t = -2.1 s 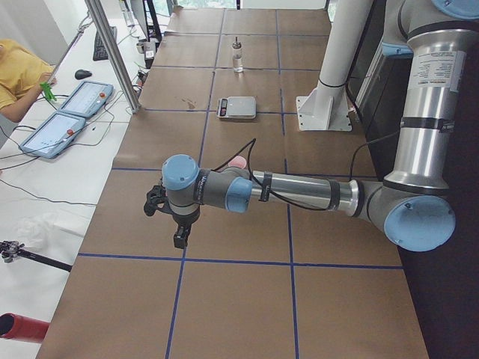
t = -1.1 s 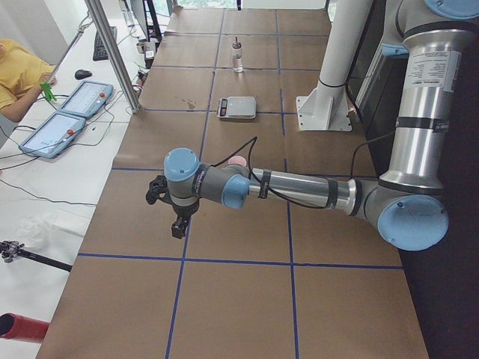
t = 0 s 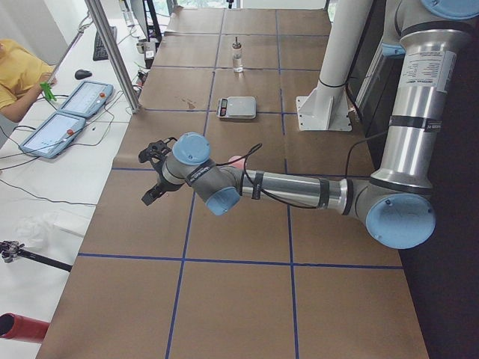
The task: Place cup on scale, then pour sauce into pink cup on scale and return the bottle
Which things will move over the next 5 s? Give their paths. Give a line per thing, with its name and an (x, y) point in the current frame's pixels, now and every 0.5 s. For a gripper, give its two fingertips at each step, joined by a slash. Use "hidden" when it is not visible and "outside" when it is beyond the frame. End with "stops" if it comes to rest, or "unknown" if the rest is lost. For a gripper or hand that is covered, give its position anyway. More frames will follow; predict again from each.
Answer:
pink cup: (237, 168) (237, 168) (237, 168) (237, 168) (237, 168) (237, 168) (232, 150) (227, 130) (221, 110) (231, 96) (234, 96)
robot's left gripper: (150, 201)/(171, 186) (174, 184)/(190, 168) (211, 167)/(221, 151) (224, 171)/(231, 157) (229, 173)/(235, 160) (230, 172)/(234, 165) (230, 165)/(230, 165) (219, 142)/(219, 142) (217, 110)/(218, 110) (228, 96)/(228, 96) (231, 98)/(231, 98)

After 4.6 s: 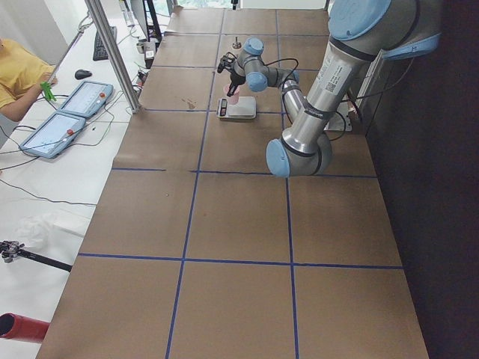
robot's left gripper: (229, 96)/(229, 96) (231, 98)/(232, 98) (233, 98)/(233, 98) (233, 100)/(235, 96) (228, 102)/(234, 90) (203, 113)/(213, 102) (167, 162)/(186, 152) (163, 243)/(180, 223) (199, 269)/(209, 243) (203, 267)/(212, 241) (202, 266)/(211, 239)
robot's right gripper: (235, 13)/(233, 8) (235, 13)/(233, 8) (235, 13)/(233, 8) (235, 13)/(233, 8) (234, 12)/(232, 7) (233, 9)/(231, 4) (234, 9)/(234, 6) (239, 19)/(240, 15) (251, 30)/(251, 26) (257, 48)/(257, 43) (252, 61)/(252, 54)

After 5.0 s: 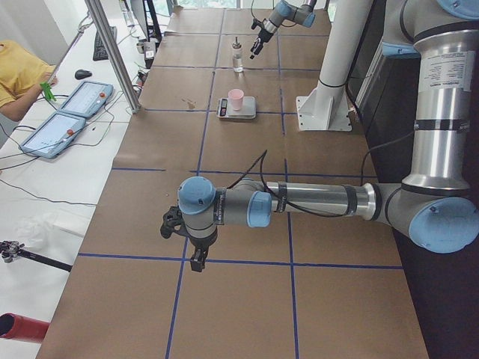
clear glass sauce bottle: (237, 57) (237, 57) (237, 57) (237, 57) (237, 57) (235, 54) (233, 52) (231, 49) (229, 44) (228, 47) (227, 53)
robot's right gripper: (252, 61)/(252, 54) (247, 64)/(247, 58) (244, 63)/(244, 56) (241, 61)/(241, 54) (237, 64)/(237, 56) (236, 63)/(236, 55) (233, 60)/(234, 55) (228, 54)/(228, 48) (225, 48)/(225, 42) (226, 51)/(225, 43) (224, 59)/(222, 49)

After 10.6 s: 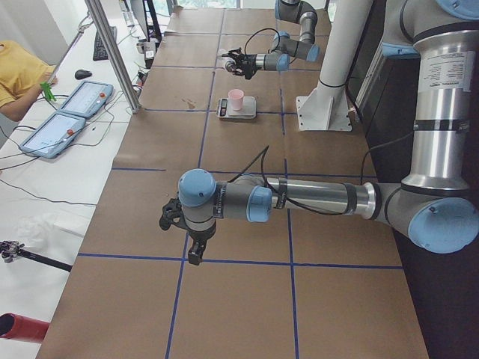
clear glass sauce bottle: (227, 61) (229, 61) (232, 61) (234, 60) (235, 58) stops
robot's right gripper: (225, 70)/(222, 59) (228, 71)/(226, 59) (230, 69)/(228, 59) (231, 66)/(231, 59) (234, 62)/(234, 56) (234, 62)/(236, 56) (235, 62)/(236, 57) (235, 63)/(236, 57) (235, 63)/(236, 58) stops

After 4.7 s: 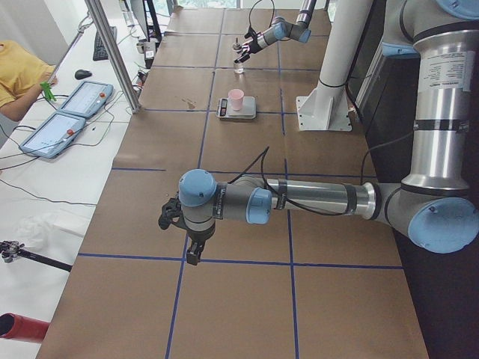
robot's right gripper: (236, 64)/(238, 56) (241, 67)/(242, 58) (247, 67)/(247, 57) (254, 60)/(253, 51) (247, 47)/(245, 39) (243, 24)/(240, 18) (242, 8)/(240, 2) (252, 11)/(252, 4) stops

